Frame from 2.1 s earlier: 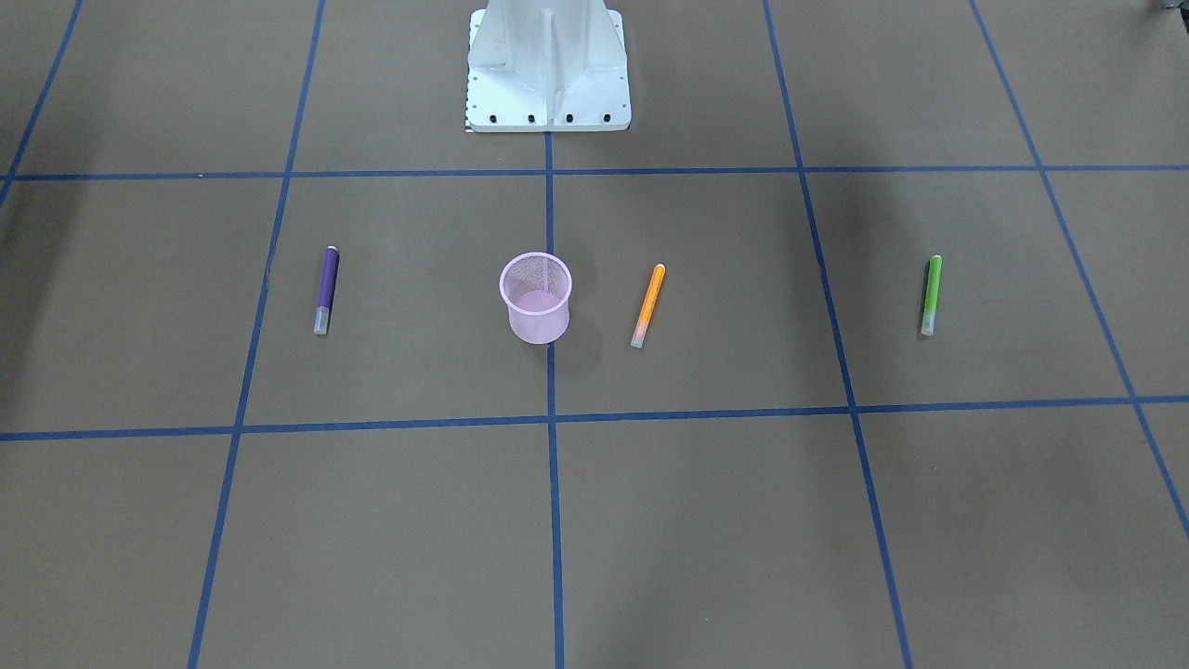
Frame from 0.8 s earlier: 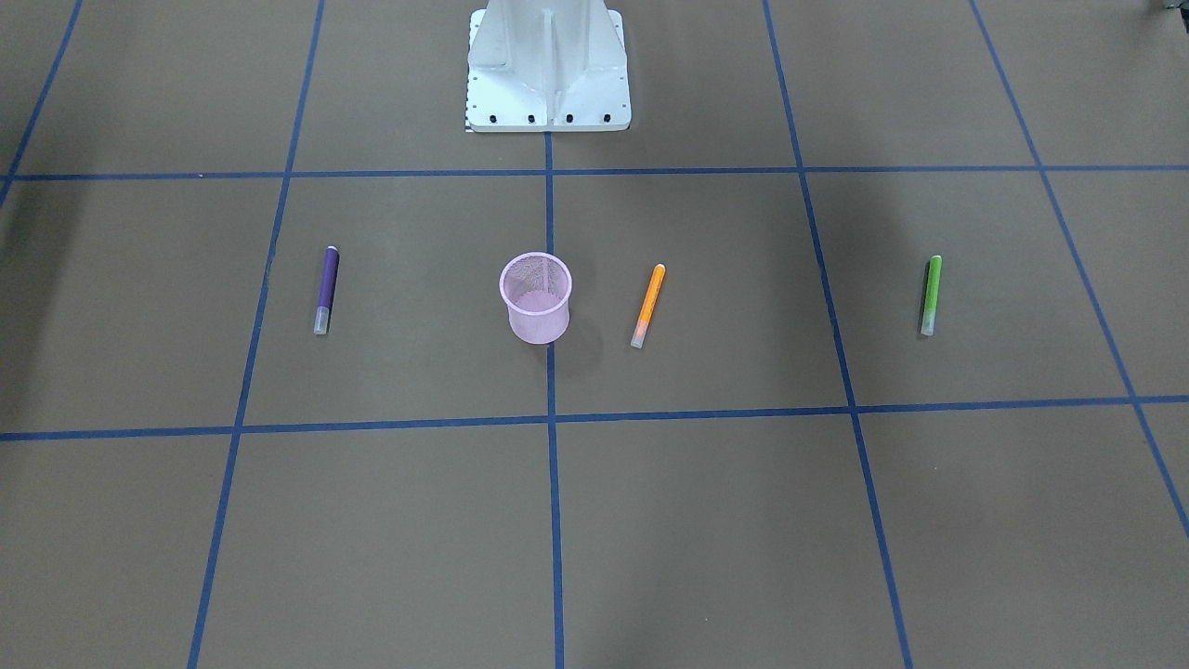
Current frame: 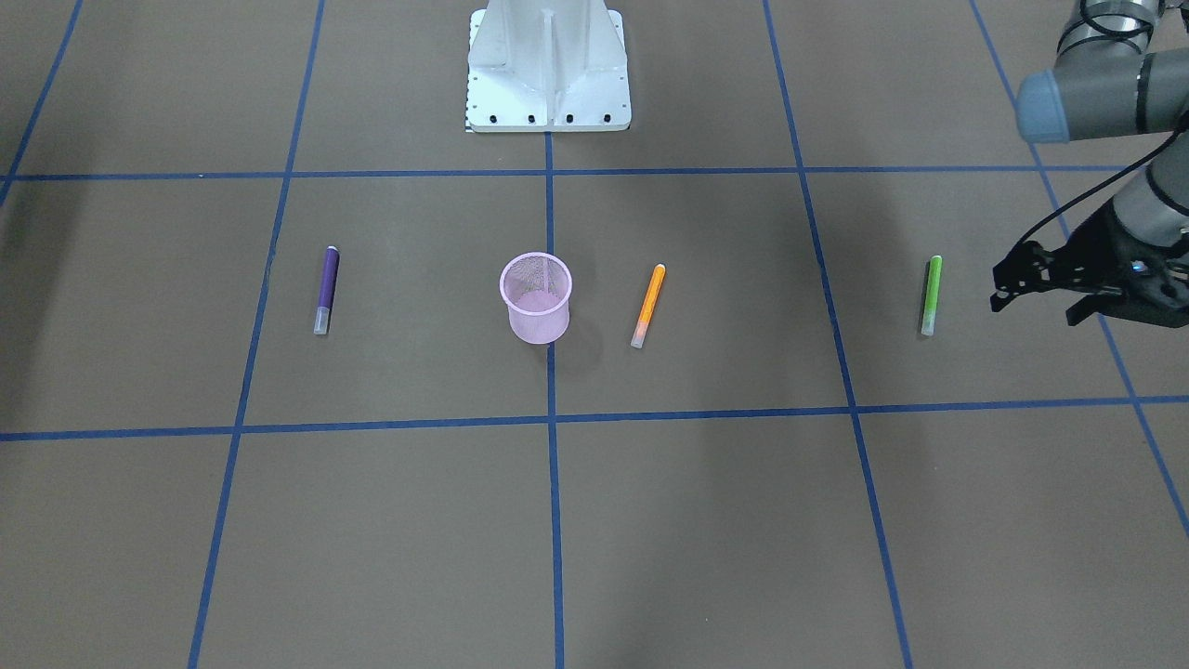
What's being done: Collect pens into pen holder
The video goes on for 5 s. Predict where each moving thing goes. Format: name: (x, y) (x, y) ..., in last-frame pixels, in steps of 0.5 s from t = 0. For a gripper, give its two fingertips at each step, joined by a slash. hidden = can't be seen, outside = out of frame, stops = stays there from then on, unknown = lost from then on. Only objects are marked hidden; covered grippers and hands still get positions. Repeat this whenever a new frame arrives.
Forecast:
green pen: (931, 295) (931, 295) (931, 295) (931, 295) (931, 295) (931, 295) (931, 295) (931, 295) (926, 297) (922, 299) (901, 320)
robot's left gripper: (1066, 321)/(995, 308) (993, 312)/(927, 303) (972, 306)/(909, 296) (962, 305)/(906, 297) (956, 307)/(903, 299) (952, 308)/(905, 301) (949, 311)/(908, 304) (945, 312)/(911, 306) (931, 308)/(920, 306) (925, 309)/(913, 307) (908, 341)/(896, 339)

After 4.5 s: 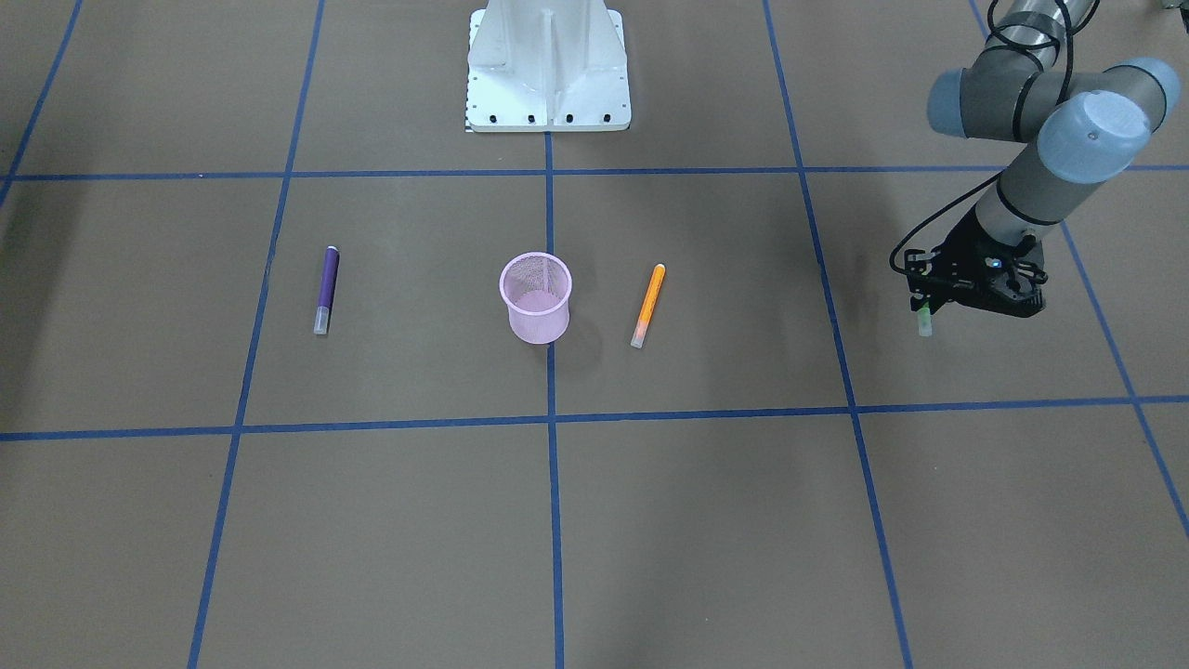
green pen: (921, 299) (900, 321) (879, 342) (872, 351) (871, 356) stops
robot's left gripper: (925, 310)/(914, 307) (907, 343)/(895, 340) (885, 360)/(872, 358) (877, 371)/(864, 368) stops

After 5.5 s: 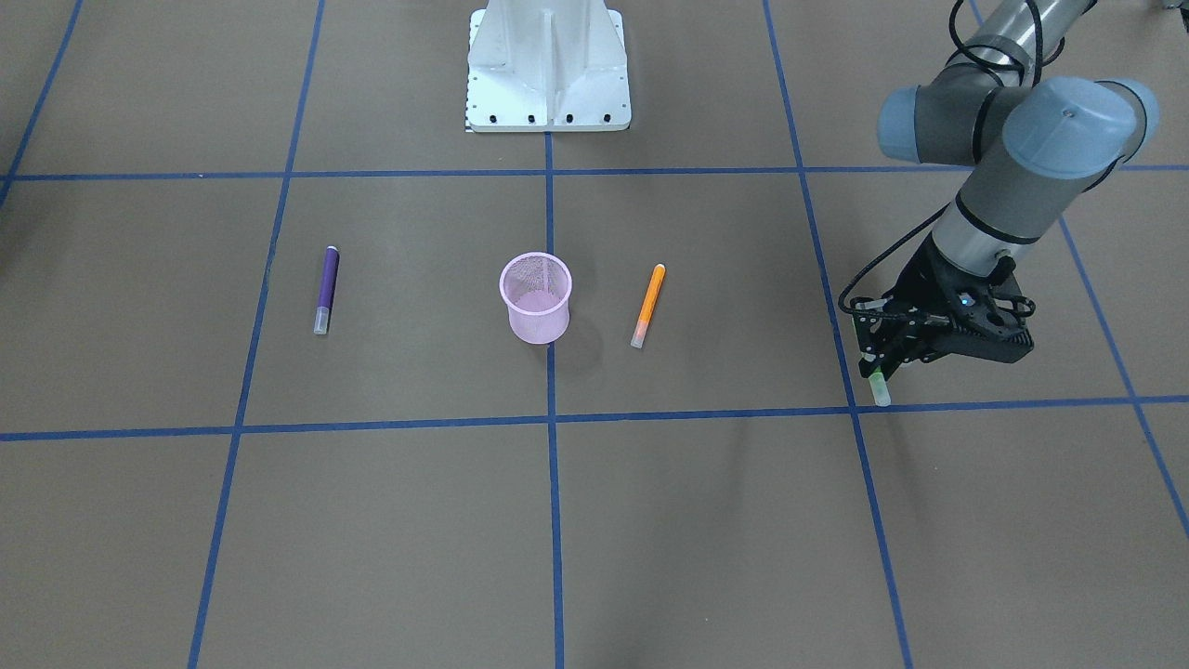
green pen: (869, 362) (820, 354) (748, 330) (626, 272) (575, 273) (553, 284) (547, 292) (540, 295) stops
robot's left gripper: (877, 376)/(863, 374) (842, 389)/(828, 386) (756, 350)/(741, 343) (626, 295)/(612, 288) (566, 286)/(554, 279) (551, 307)/(538, 300) (544, 303)/(532, 296) (550, 295)/(504, 268) (572, 304)/(507, 264) (633, 318)/(564, 288) (664, 303)/(595, 283)

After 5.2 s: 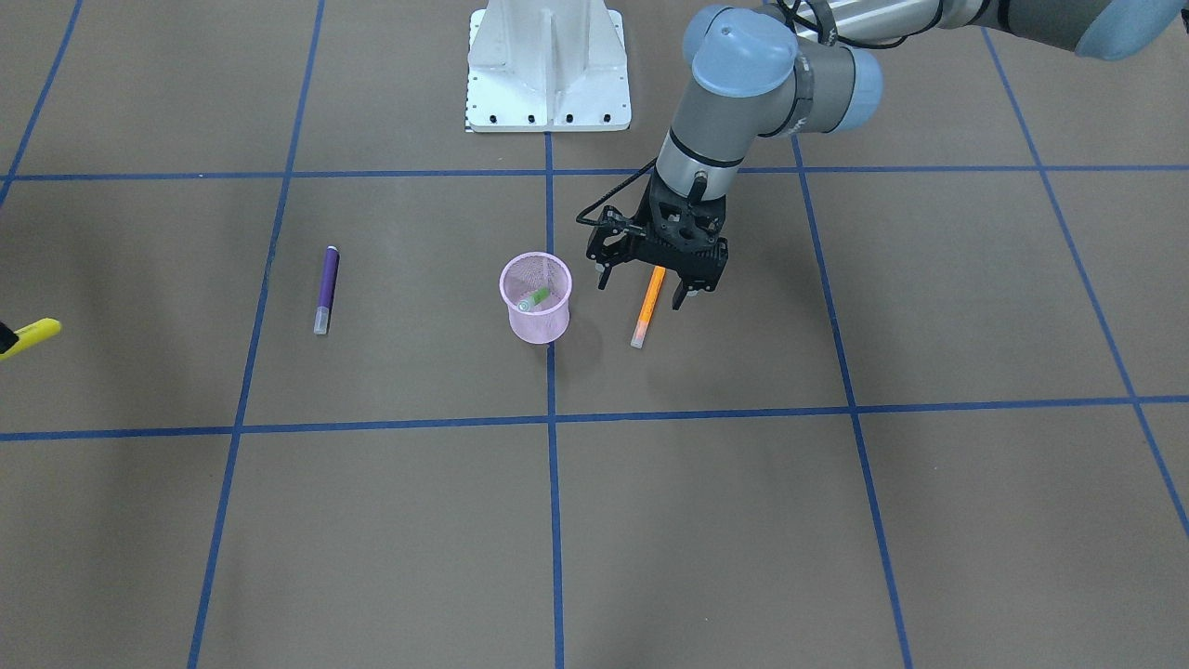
yellow pen: (24, 340) (181, 327) (290, 305) (322, 297) (330, 295) (338, 292) stops
robot's left gripper: (671, 307)/(603, 287) (680, 320)/(618, 303) (674, 321)/(619, 307) (663, 320)/(614, 308) (658, 320)/(618, 310) (656, 322)/(624, 314) (648, 320)/(632, 316) stops
robot's right gripper: (4, 349)/outside (190, 323)/(175, 335) (314, 298)/(302, 310) (343, 291)/(331, 303) stops

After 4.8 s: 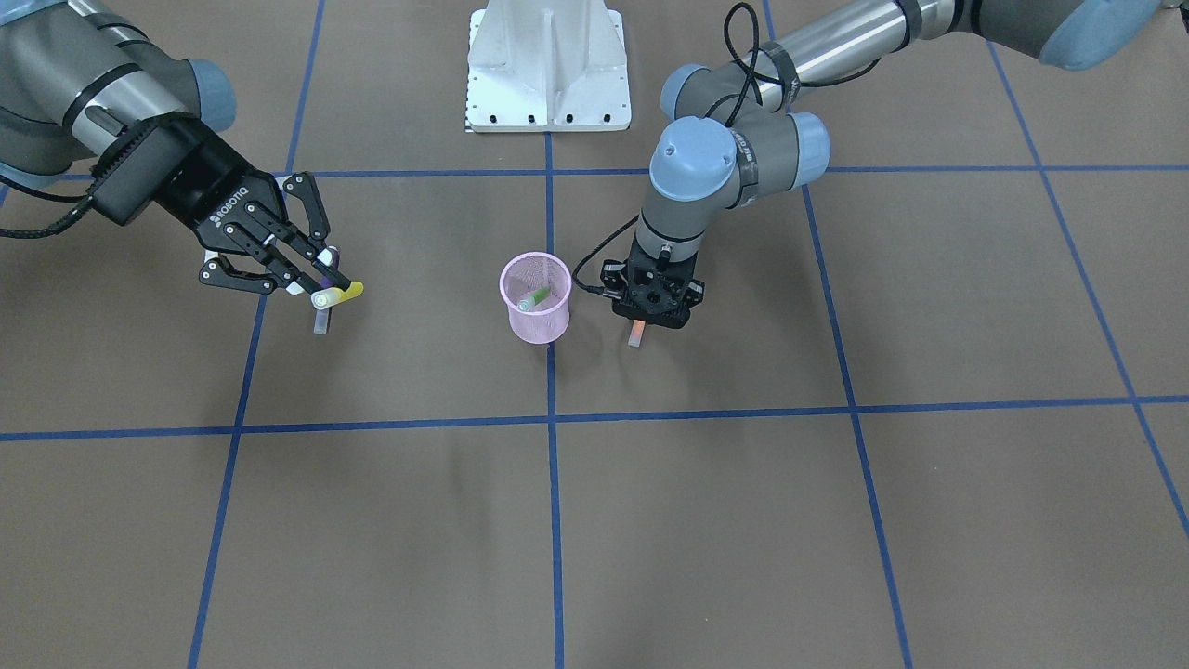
orange pen: (645, 307) (645, 309) (653, 311) (680, 314) (707, 317) (728, 320) (728, 321) (719, 315) (709, 310) (671, 291) (626, 269)
yellow pen: (338, 292) (341, 292) (363, 290) (424, 285) (486, 279) (536, 275) (539, 278) (540, 287) (540, 297) stops
robot's left gripper: (649, 321)/(631, 316) (643, 319)/(632, 316) (655, 327)/(643, 324) (705, 328)/(691, 323) (726, 327)/(712, 321) (729, 329)/(714, 323) (728, 331)/(714, 325) (727, 331)/(712, 325) (708, 322)/(693, 315) (708, 321)/(693, 312) (618, 289)/(605, 279)
robot's right gripper: (349, 289)/(337, 301) (349, 289)/(337, 301) (366, 282)/(354, 295) (455, 266)/(444, 278) (530, 265)/(519, 276) (551, 274)/(541, 284) (552, 276)/(543, 285) (561, 264)/(539, 286) (570, 239)/(516, 289) (509, 258)/(439, 295) (390, 289)/(312, 306)

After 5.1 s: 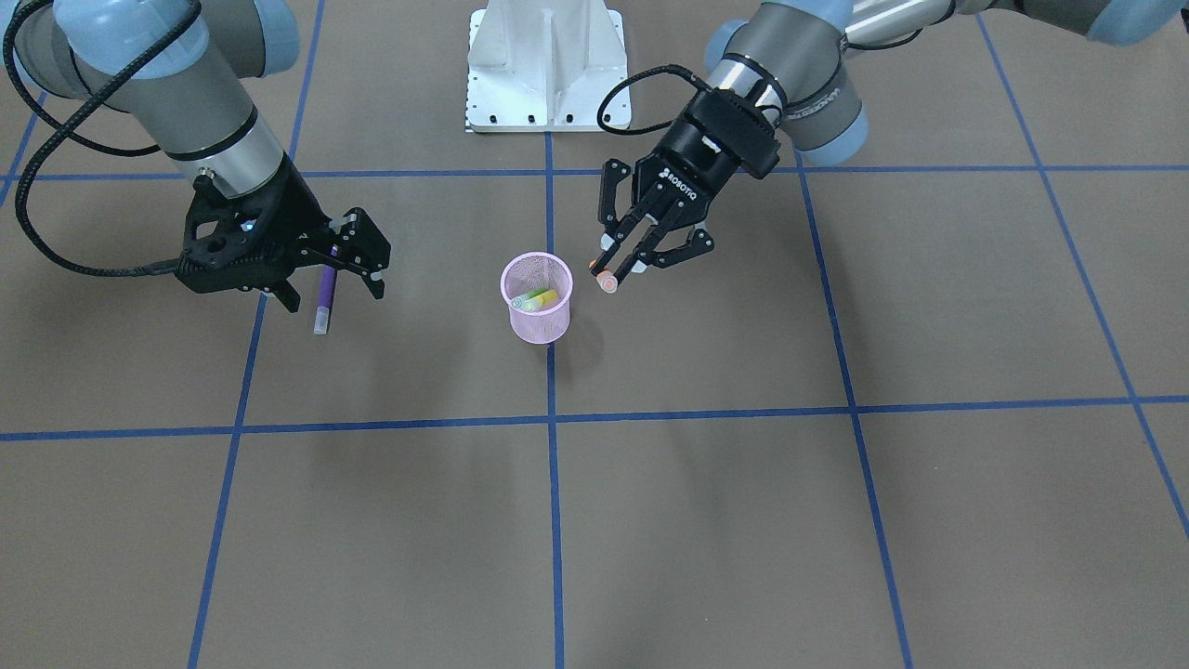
orange pen: (619, 266) (588, 274) (564, 283) (554, 289) (545, 296) stops
robot's left gripper: (607, 289)/(594, 279) (583, 310)/(572, 301) (559, 304)/(548, 295) (551, 297)/(541, 288) (540, 294)/(521, 277) (560, 301)/(505, 250) (585, 318)/(517, 273) (660, 342)/(585, 307) (735, 359)/(657, 335) (752, 367)/(673, 345) (754, 369)/(675, 347)
robot's right gripper: (380, 293)/(302, 306) (361, 299)/(283, 304) (360, 300)/(282, 304) (360, 298)/(283, 302) (360, 298)/(283, 302) (356, 299)/(279, 302) (349, 305)/(273, 307) (337, 311)/(264, 308) (345, 309)/(277, 305) (343, 305)/(281, 301) (343, 305)/(294, 303)

